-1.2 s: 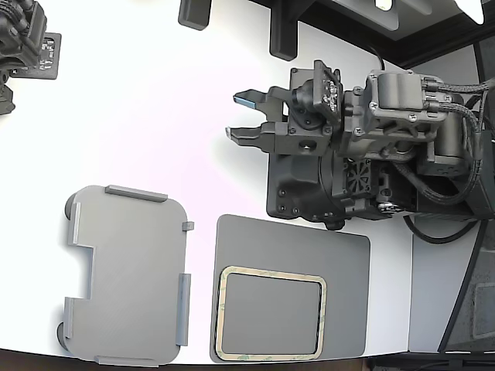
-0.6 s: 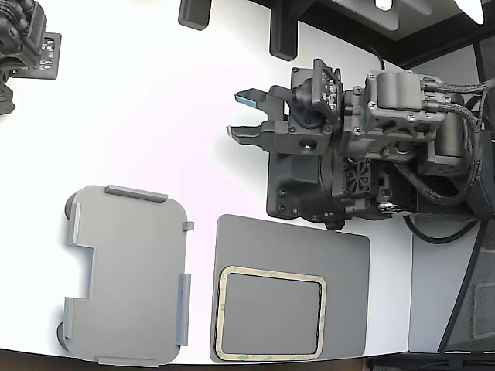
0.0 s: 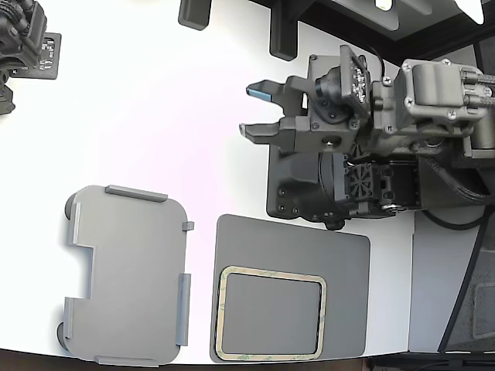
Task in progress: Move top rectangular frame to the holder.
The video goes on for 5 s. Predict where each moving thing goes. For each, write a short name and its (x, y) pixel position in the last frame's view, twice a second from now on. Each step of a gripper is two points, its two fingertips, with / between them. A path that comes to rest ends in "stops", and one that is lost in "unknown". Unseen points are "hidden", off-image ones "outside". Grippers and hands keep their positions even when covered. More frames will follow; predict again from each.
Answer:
rectangular frame with tan adhesive backing: (271, 314) (271, 314) (271, 314) (271, 314) (271, 314) (271, 314) (271, 314) (268, 322) (265, 329) (234, 319) (160, 281)
right gripper: (247, 90)/(241, 130) (251, 211)/(245, 251) (267, 271)/(261, 308) (269, 267)/(263, 299) (266, 263)/(260, 291) (263, 261)/(257, 285) (261, 267)/(257, 280) (261, 270)/(257, 281) (261, 273)/(257, 282) (244, 266)/(241, 272) (201, 242)/(198, 246)

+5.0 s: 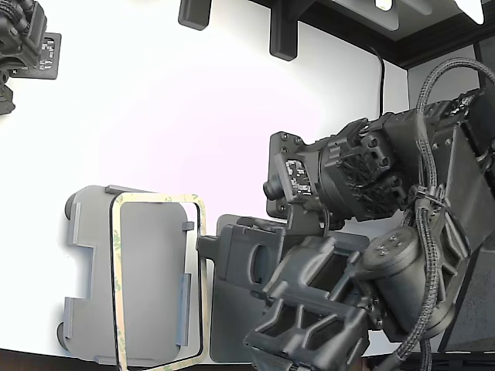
rectangular frame with tan adhesive backing: (160, 281) (140, 278) (132, 279) (132, 278) (133, 276) (132, 275) (130, 275) stops
right gripper: (201, 242)/(198, 246) (183, 246)/(180, 249) (175, 249)/(172, 253) (176, 248)/(172, 251) (176, 246)/(173, 249) (175, 245)/(172, 248) (173, 239)/(166, 244) (172, 230)/(158, 237) (196, 153)/(178, 175) (220, 85)/(210, 118) (238, 96)/(229, 131)

